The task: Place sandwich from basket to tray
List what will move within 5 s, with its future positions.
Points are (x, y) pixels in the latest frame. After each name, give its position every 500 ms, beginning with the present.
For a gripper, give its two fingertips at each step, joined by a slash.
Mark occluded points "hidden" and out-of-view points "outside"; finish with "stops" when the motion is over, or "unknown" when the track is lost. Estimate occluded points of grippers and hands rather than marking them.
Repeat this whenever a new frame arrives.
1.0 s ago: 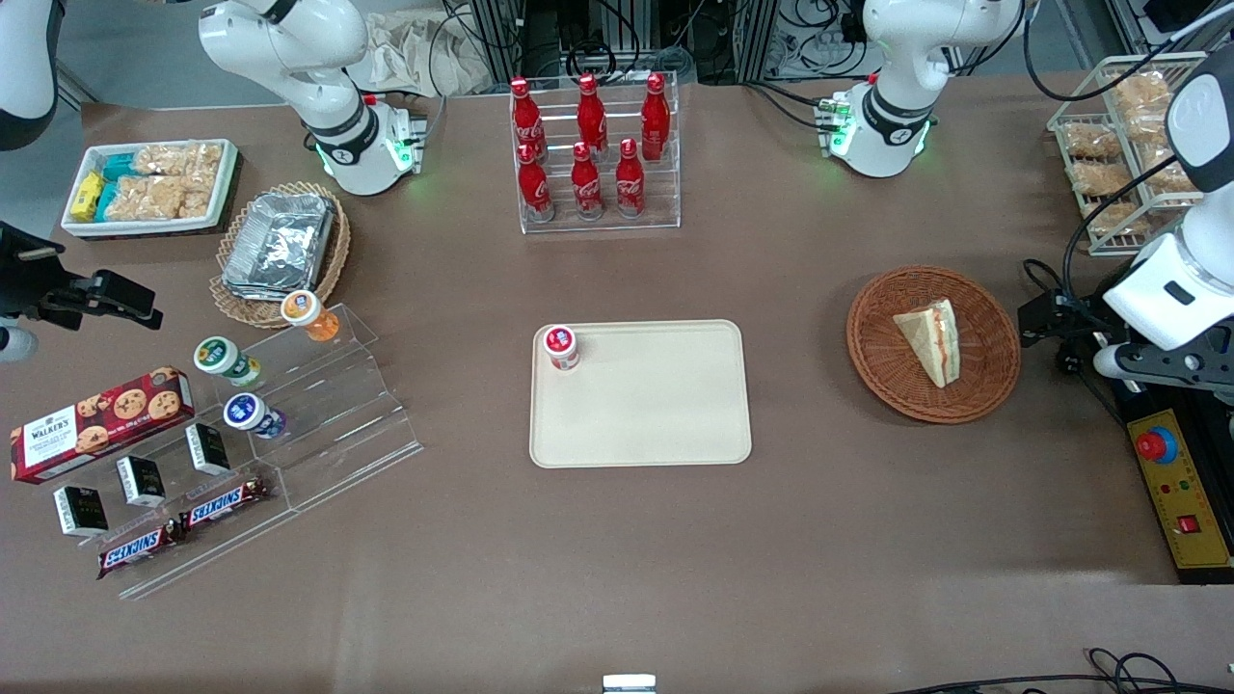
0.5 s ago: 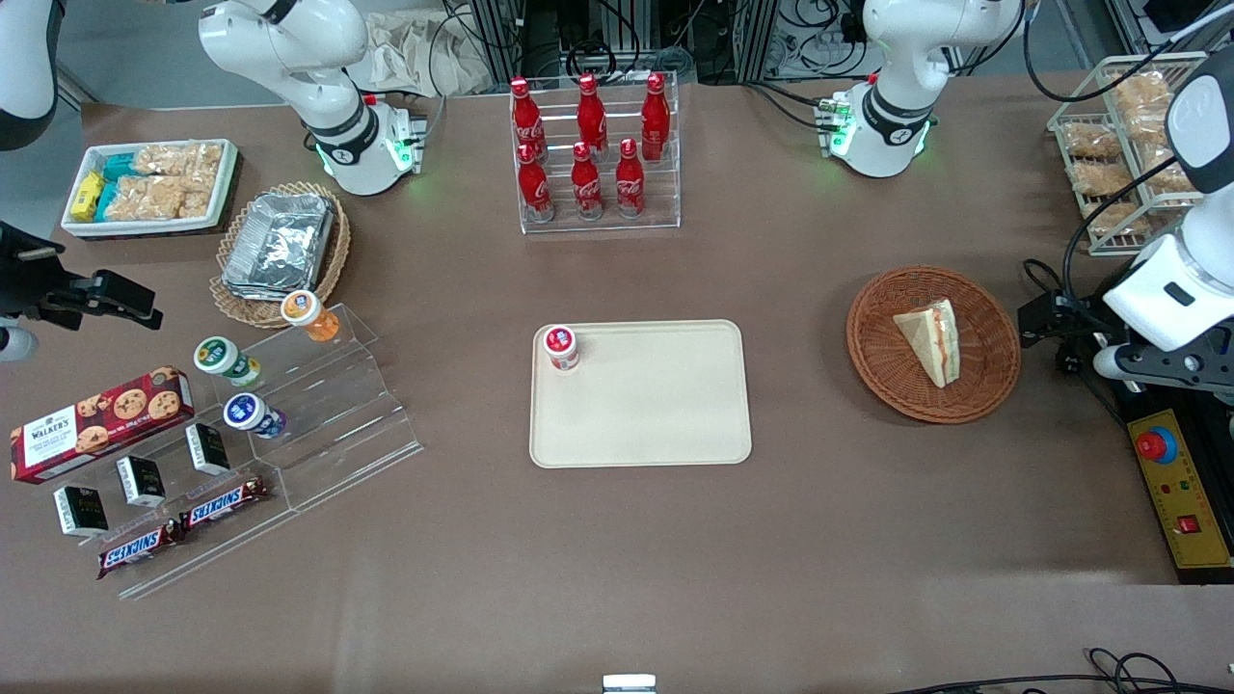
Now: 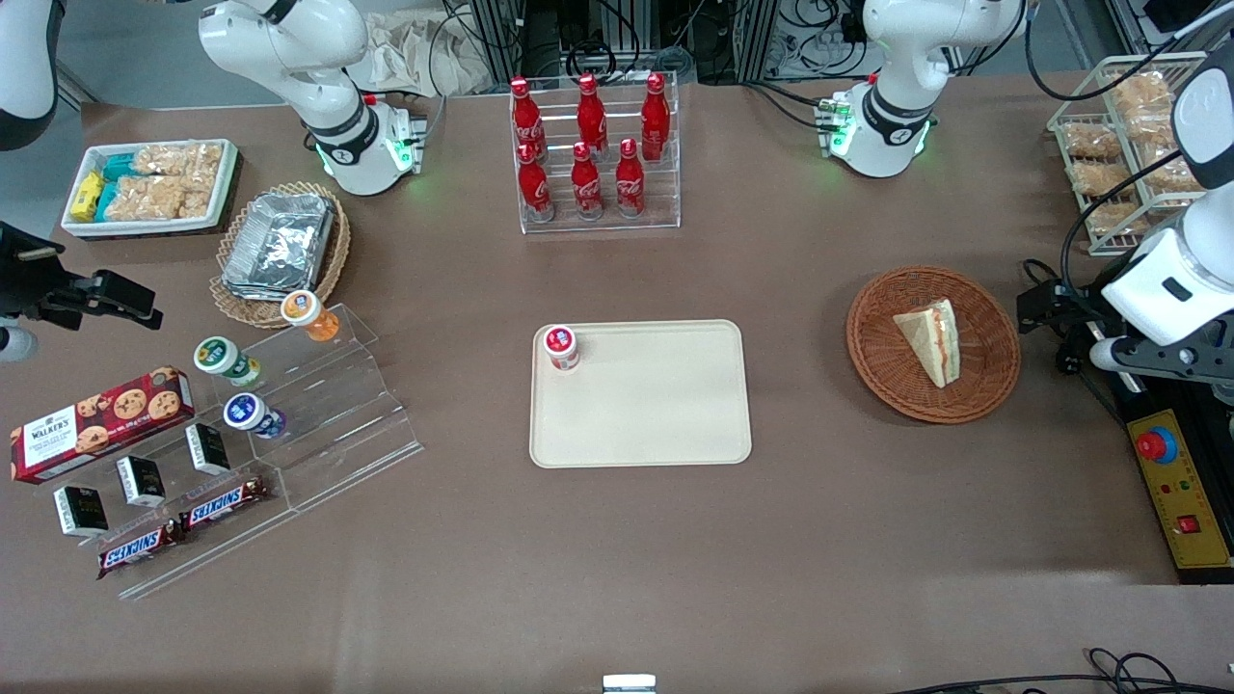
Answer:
wrapped triangular sandwich: (931, 339) (931, 339) (931, 339) (931, 339) (931, 339) (931, 339) (931, 341) (941, 342) (982, 332) (981, 341) (890, 367)
gripper: (1022, 328)/(1100, 336) (1020, 300)/(1095, 303) (981, 305)/(1044, 292) (953, 309)/(1006, 293) (929, 320)/(977, 301) (915, 333)/(960, 314) (913, 339)/(943, 322) (931, 336)/(946, 328) (975, 327)/(992, 317) (968, 338)/(988, 327) (879, 362)/(902, 355)

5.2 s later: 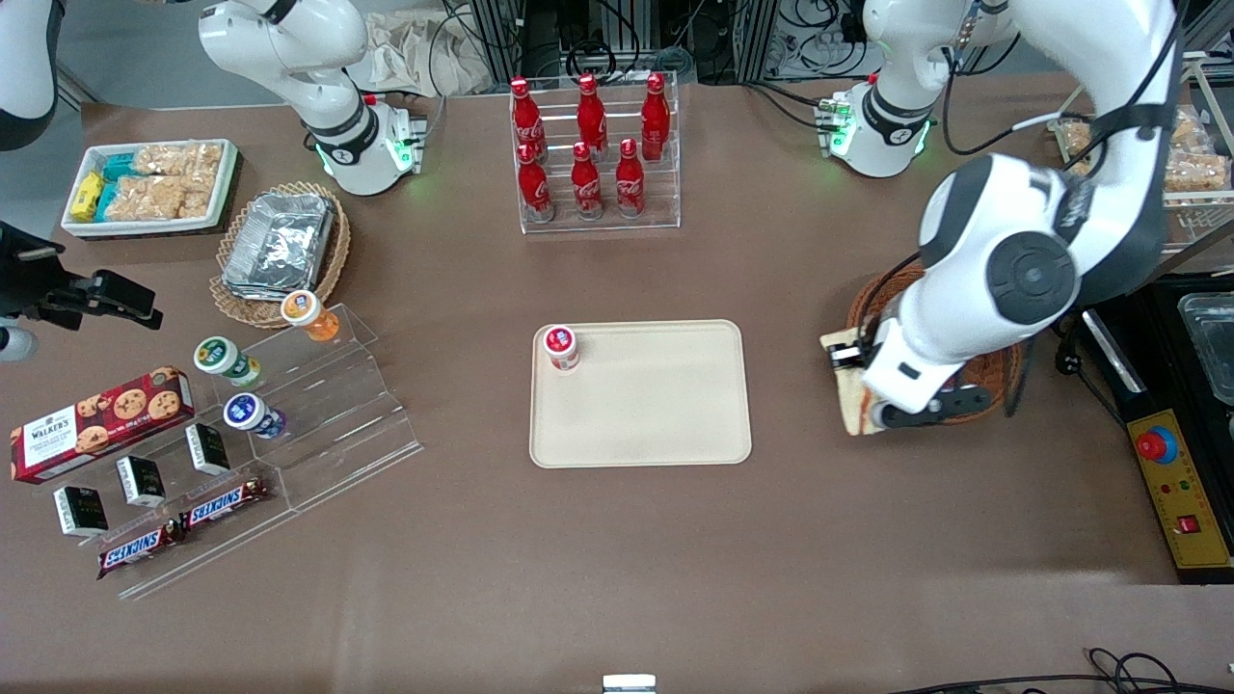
wrapped triangular sandwich: (858, 376) hidden hidden hidden hidden hidden hidden (725, 403) stops
gripper: (843, 366)/(867, 362) (772, 381)/(796, 378) (731, 384)/(753, 381) (723, 387)/(746, 384) (714, 390)/(736, 387) (712, 391)/(736, 388) (699, 399)/(748, 392) (714, 384)/(771, 376) (798, 374)/(864, 370) (928, 366)/(1001, 362) (1023, 343)/(1099, 338)

